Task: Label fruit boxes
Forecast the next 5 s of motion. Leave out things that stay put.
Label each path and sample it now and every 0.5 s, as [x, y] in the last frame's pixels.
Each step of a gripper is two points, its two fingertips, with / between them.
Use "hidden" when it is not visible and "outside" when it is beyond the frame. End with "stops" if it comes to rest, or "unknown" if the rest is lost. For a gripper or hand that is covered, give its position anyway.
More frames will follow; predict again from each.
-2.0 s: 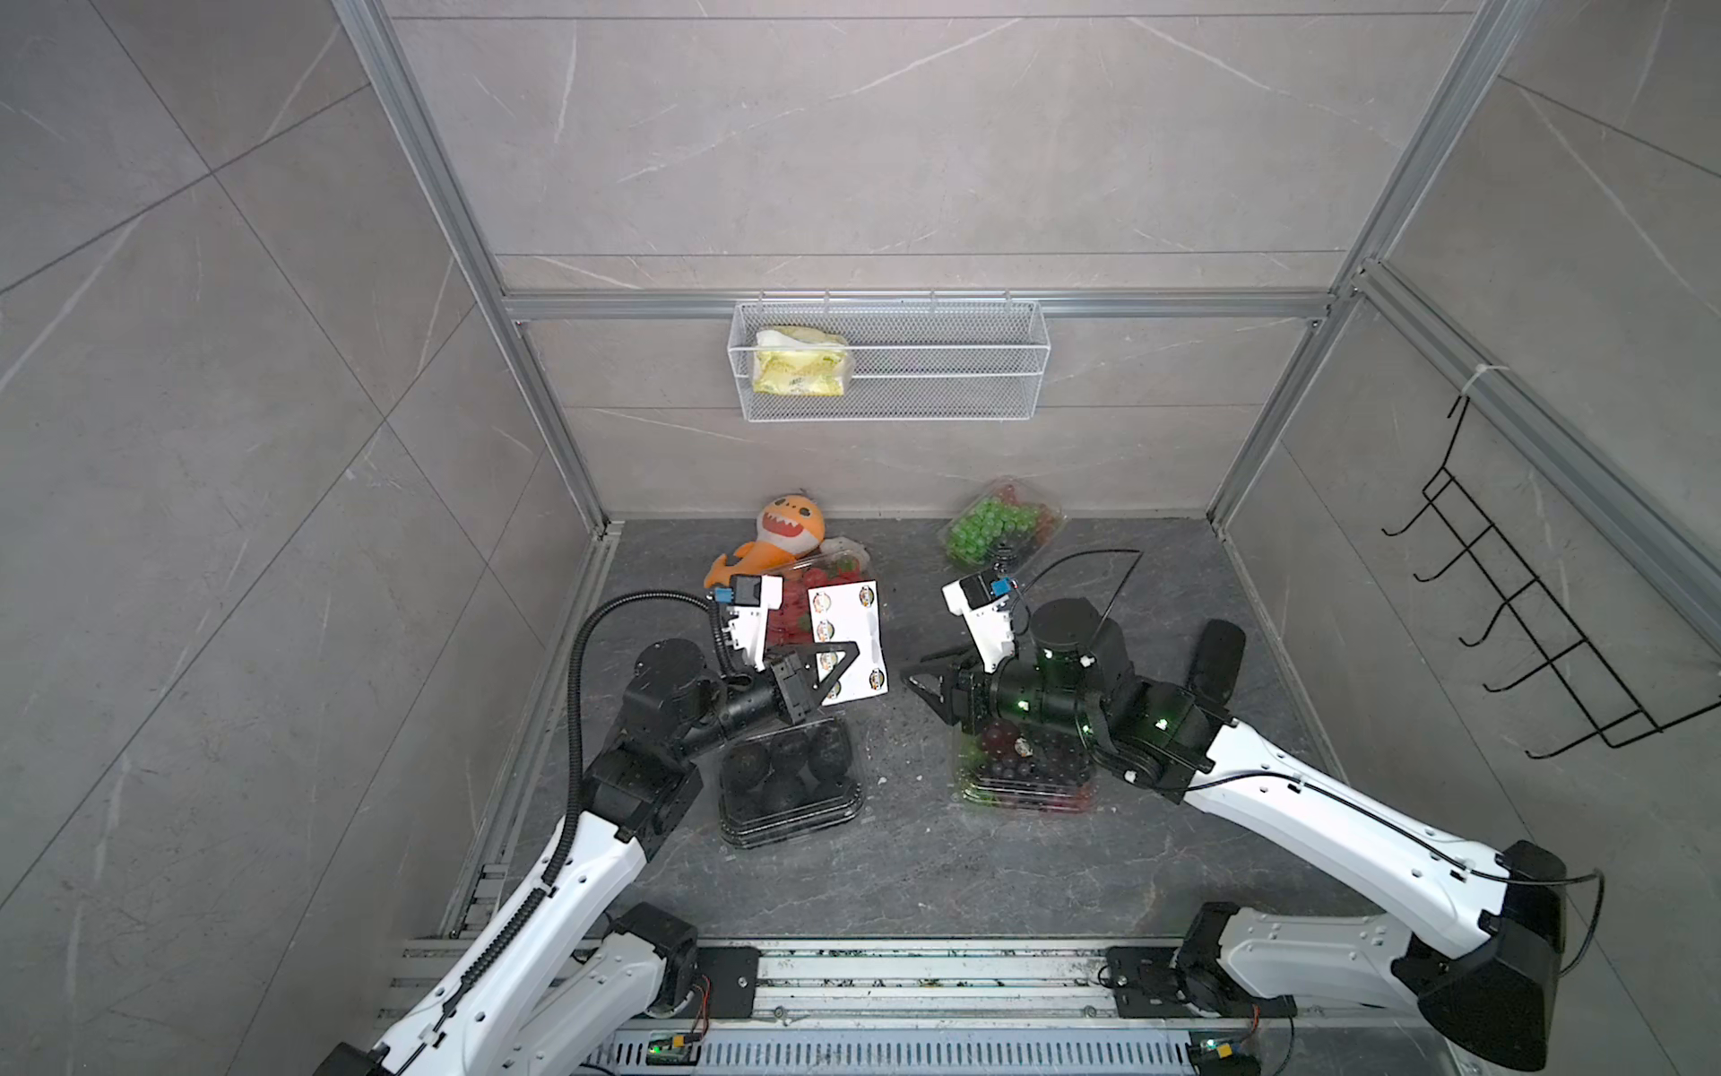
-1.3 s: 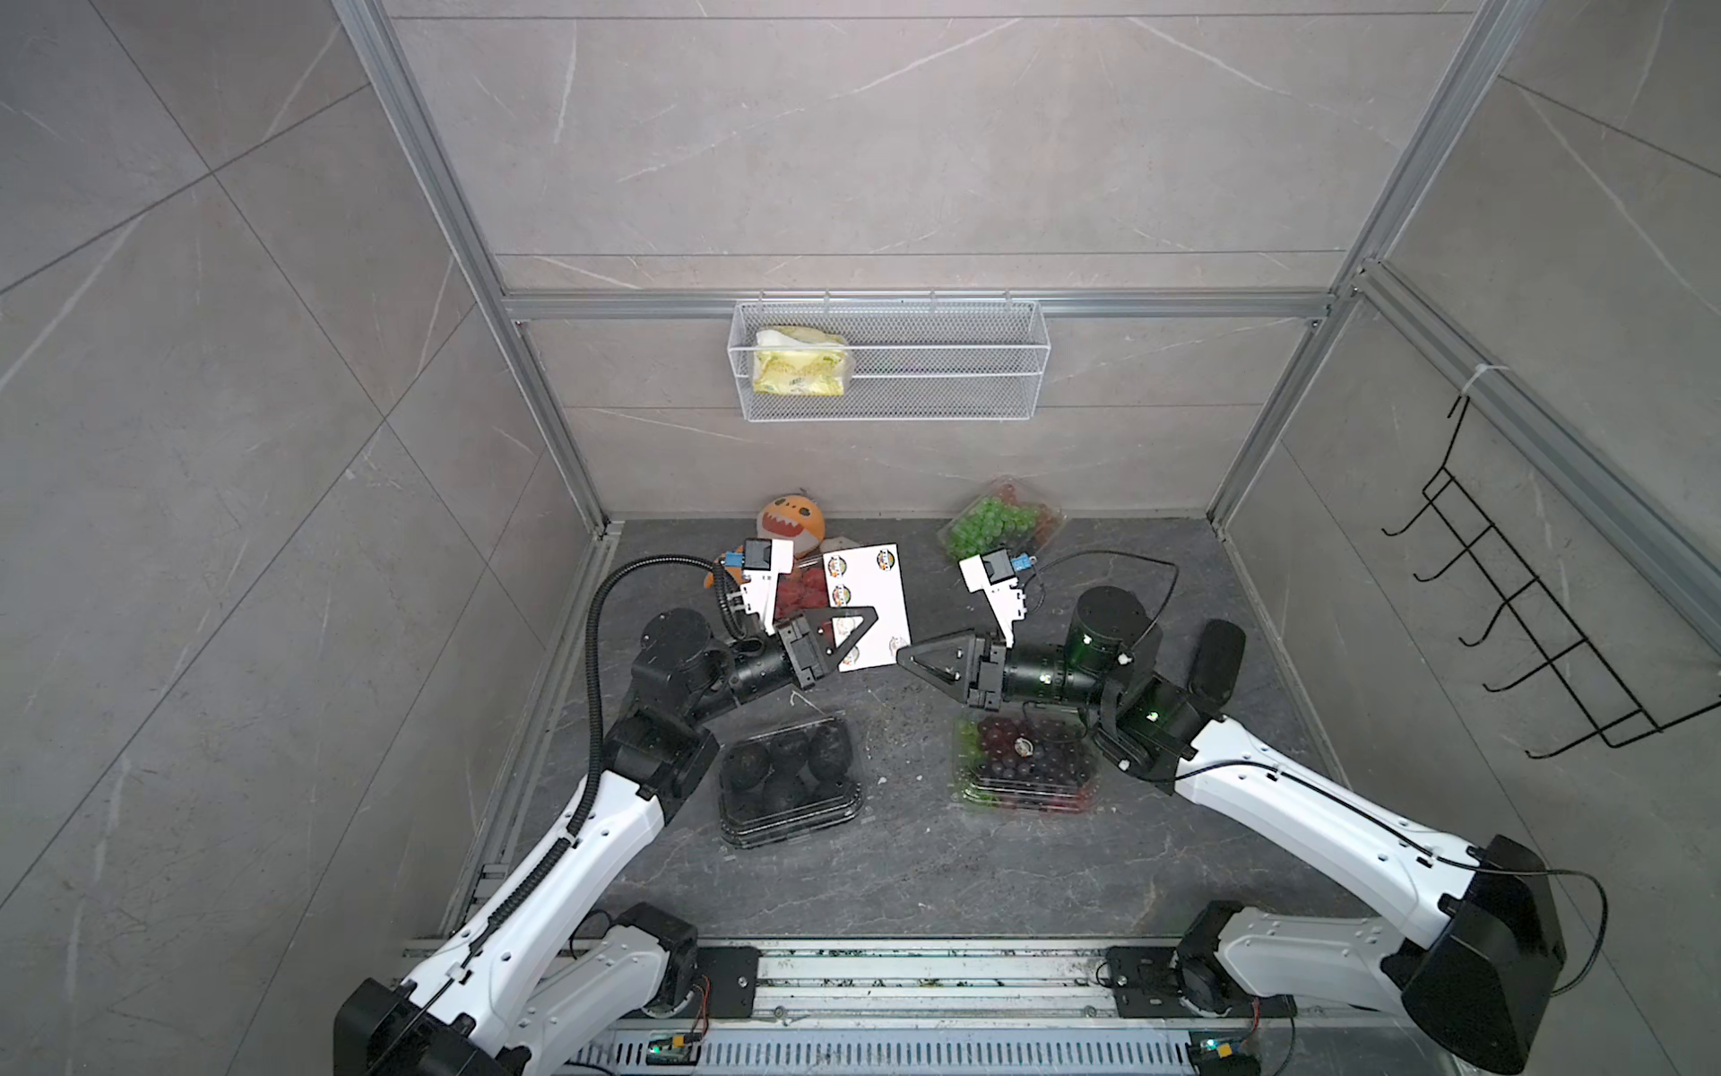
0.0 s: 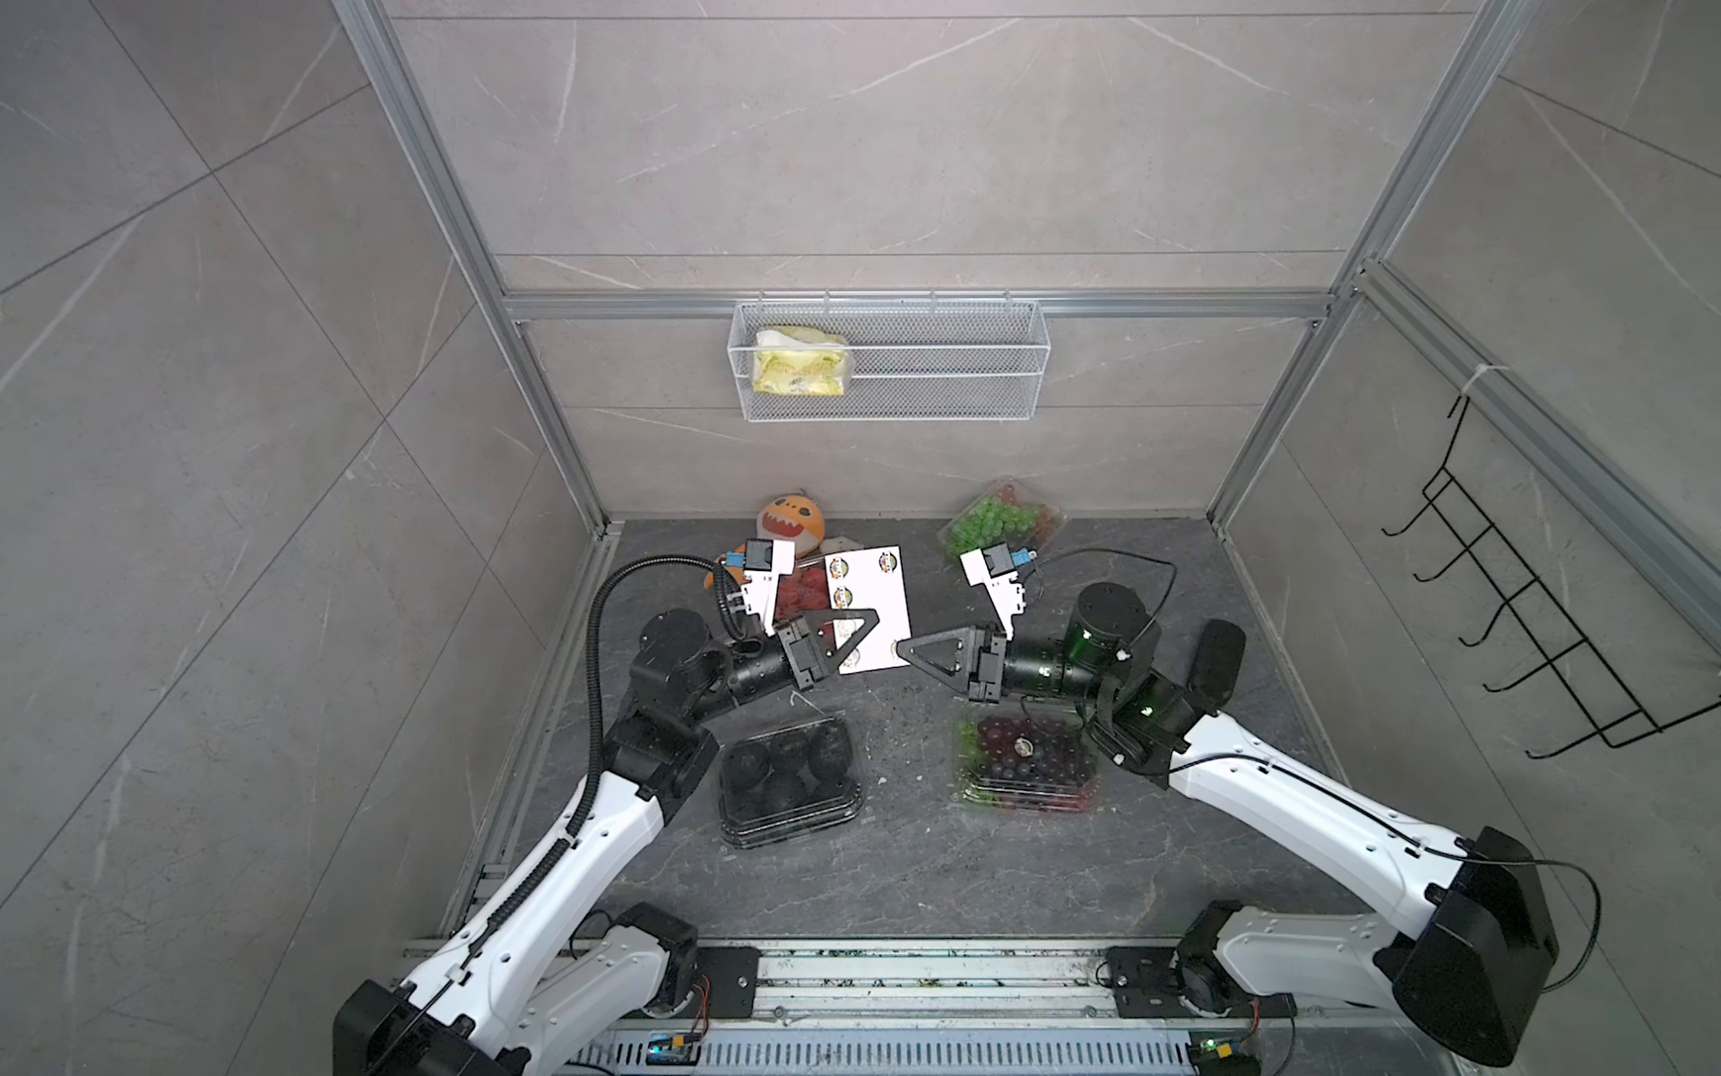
white sticker sheet: [869, 611] [873, 602] [874, 598] [874, 597] [872, 597] [871, 596] [871, 595] [874, 590] [880, 575] [880, 561] [877, 560]
round fruit sticker: [901, 651] [903, 644] [904, 641] [904, 640] [902, 640] [901, 639] [901, 636] [902, 632] [907, 619] [909, 606] [906, 603]
robot's right gripper: [898, 647]/[898, 647] [901, 640]/[901, 640] [902, 637]/[902, 637] [902, 638]/[902, 638] [897, 639]/[897, 638] [899, 635]/[899, 635] [898, 632]/[898, 632] [897, 634]/[897, 634] [908, 615]/[908, 615] [907, 601]/[907, 601] [908, 599]/[907, 599]

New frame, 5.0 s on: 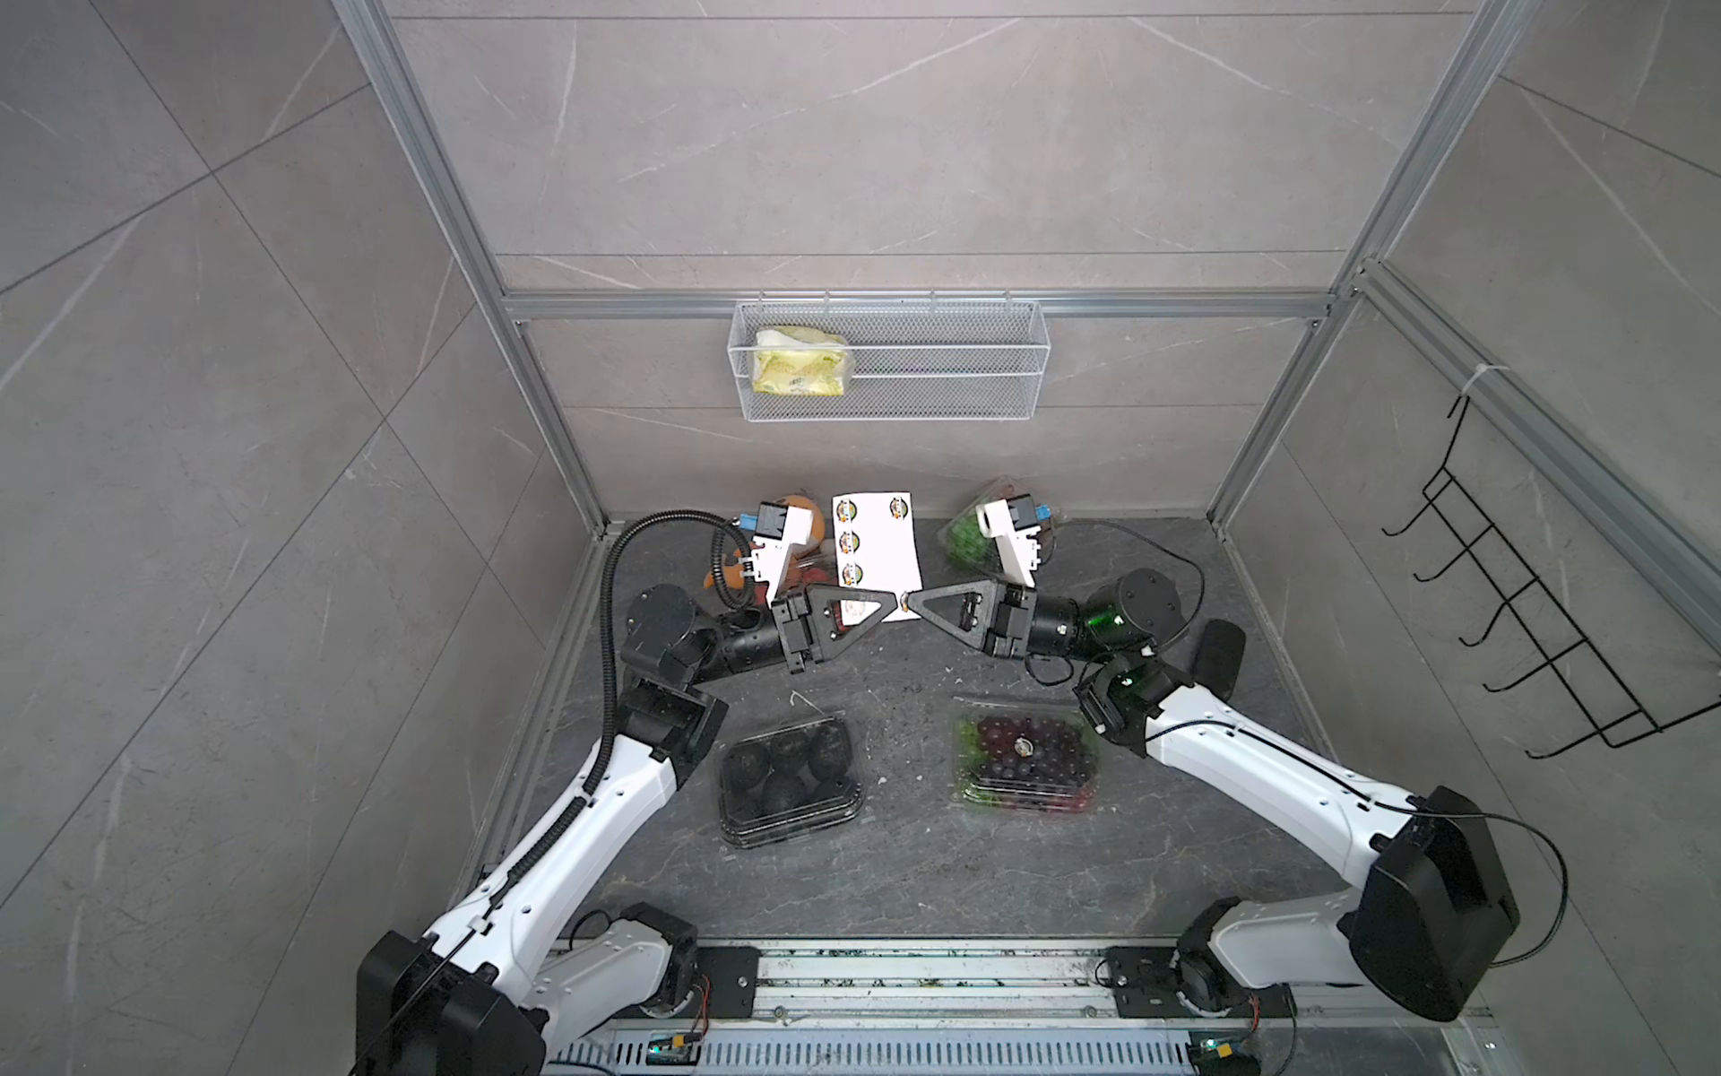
robot's right gripper: [908, 599]/[907, 599] [910, 599]/[910, 599] [907, 596]/[906, 596] [901, 596]/[900, 595] [901, 595]/[900, 595] [898, 597]/[898, 596] [905, 602]/[891, 599] [939, 610]/[934, 604] [923, 616]/[944, 602] [891, 621]/[916, 605] [882, 617]/[906, 601]

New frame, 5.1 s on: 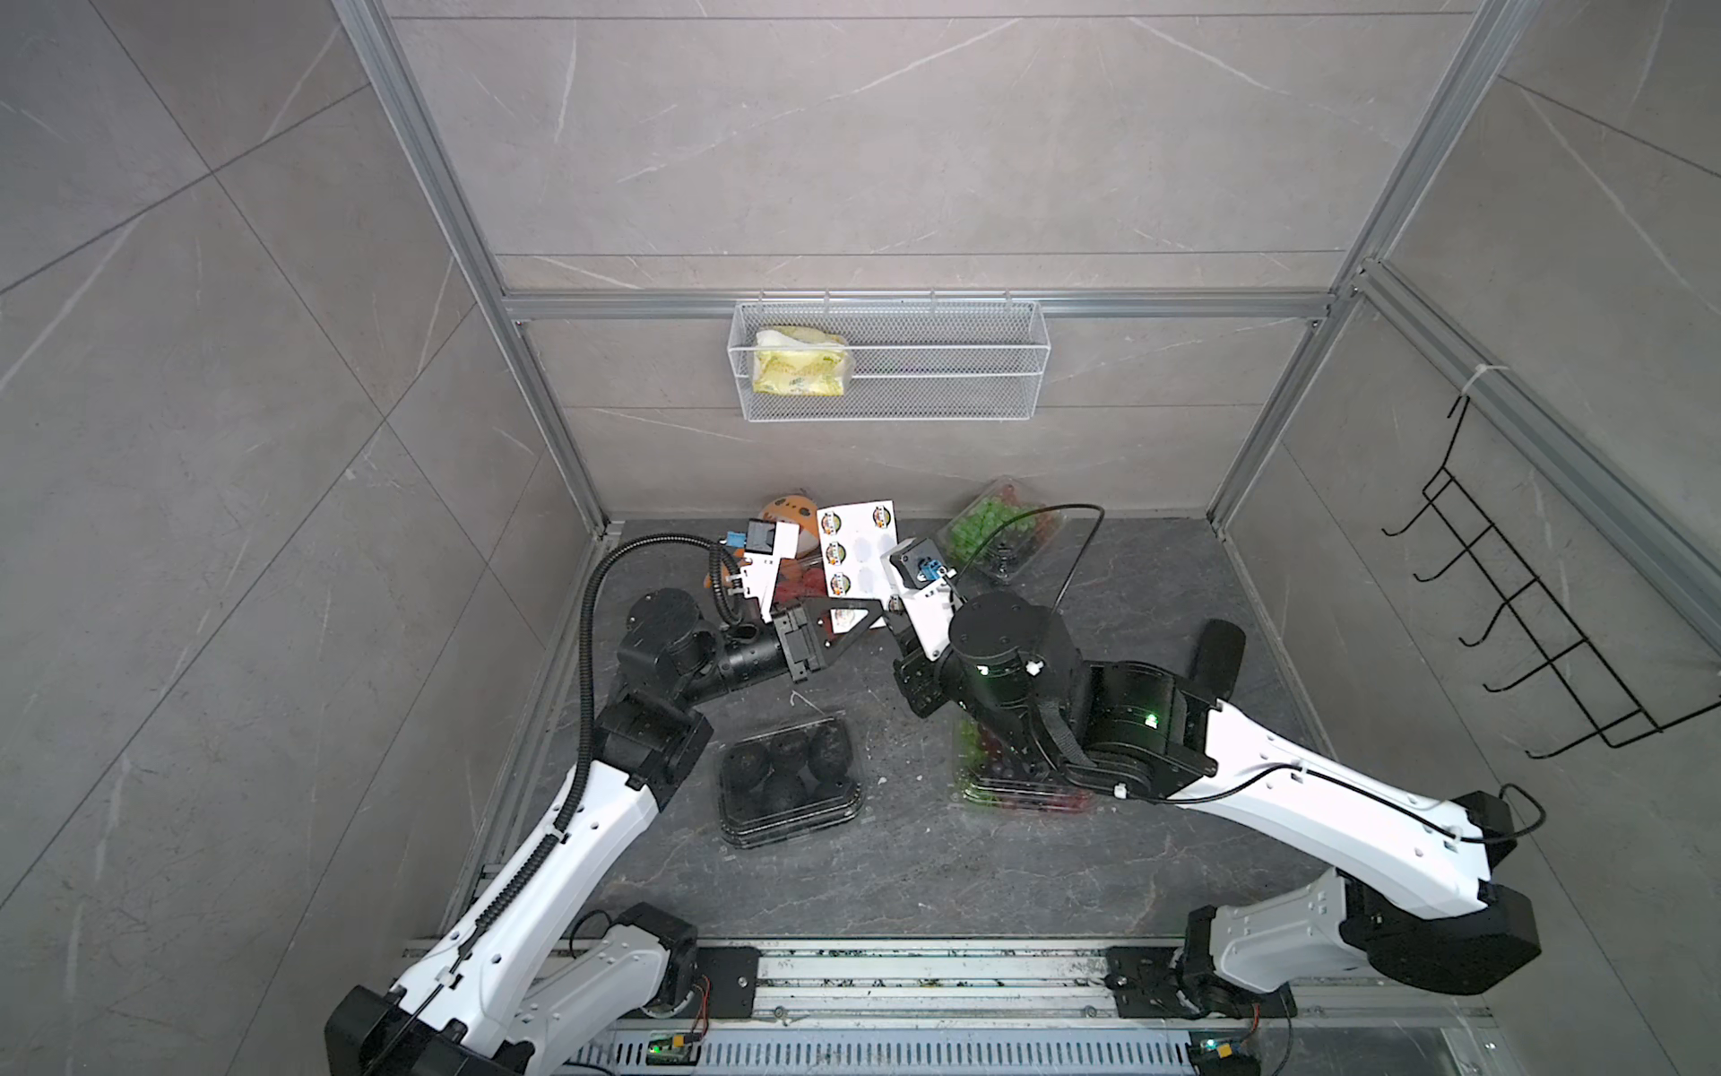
white sticker sheet: [860, 565] [858, 570] [863, 568] [861, 568] [860, 569] [860, 570] [855, 573] [855, 573] [858, 576] [826, 589] [824, 593]
round fruit sticker: [893, 603] [890, 605] [895, 605] [893, 608] [891, 608] [890, 608] [890, 608] [893, 605] [938, 586] hidden hidden
robot's left gripper: [881, 609]/[882, 609] [881, 609]/[882, 610] [881, 609]/[882, 610] [880, 611]/[881, 611] [881, 611]/[881, 612] [881, 611]/[881, 612] [881, 612]/[881, 612] [880, 613]/[881, 613] [876, 616]/[877, 617] [848, 625]/[849, 626] [840, 632]/[842, 632]
robot's right gripper: [885, 615]/[903, 603] [901, 606]/[903, 605] [931, 606]/[932, 605] [889, 633]/[910, 616] [888, 622]/[904, 609] [889, 618]/[900, 609] [893, 614]/[903, 607] [900, 608]/[901, 607] [948, 587]/[949, 586] [993, 551]/[994, 551] [1012, 508]/[1013, 508]

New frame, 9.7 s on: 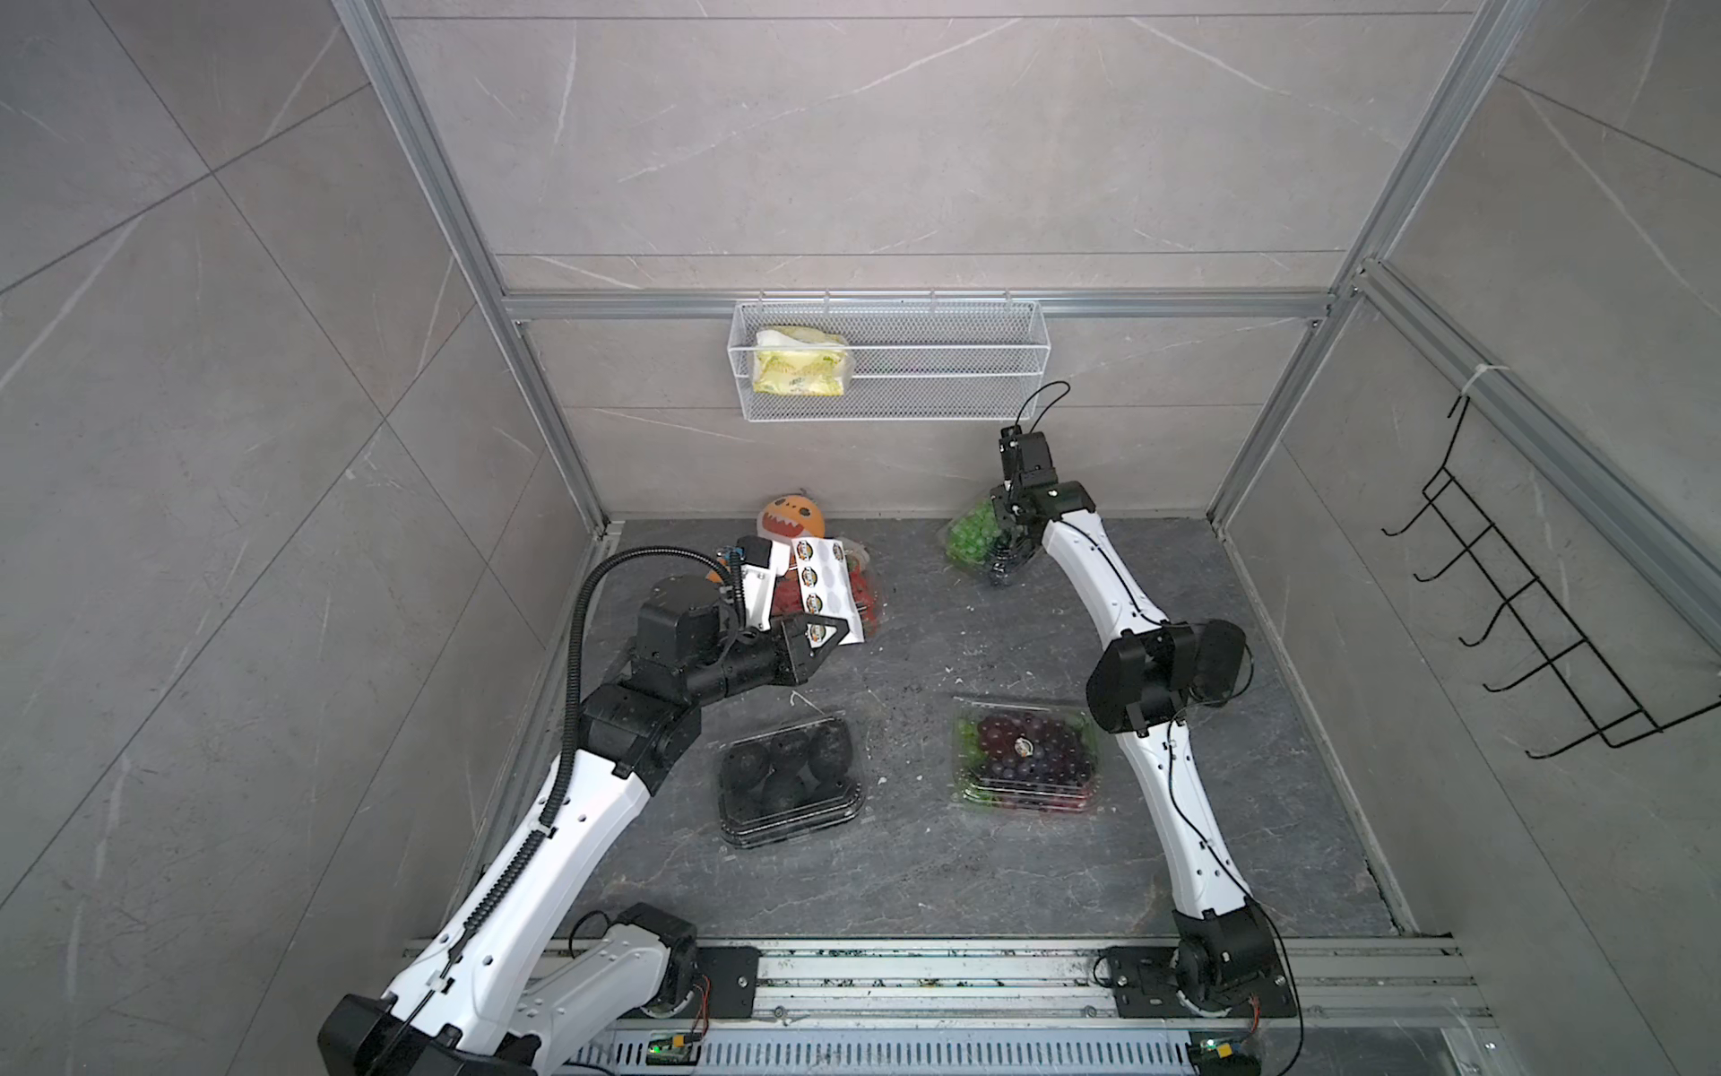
robot's right gripper: [1015, 497]/[1035, 492] [1011, 508]/[1032, 502] [1009, 509]/[1029, 504] [1006, 511]/[1025, 507] [998, 515]/[1018, 511] [996, 517]/[1016, 512] [982, 517]/[1005, 512] [1012, 511]/[1045, 513] [919, 567]/[939, 569] [861, 569]/[864, 574] [847, 580]/[847, 580]

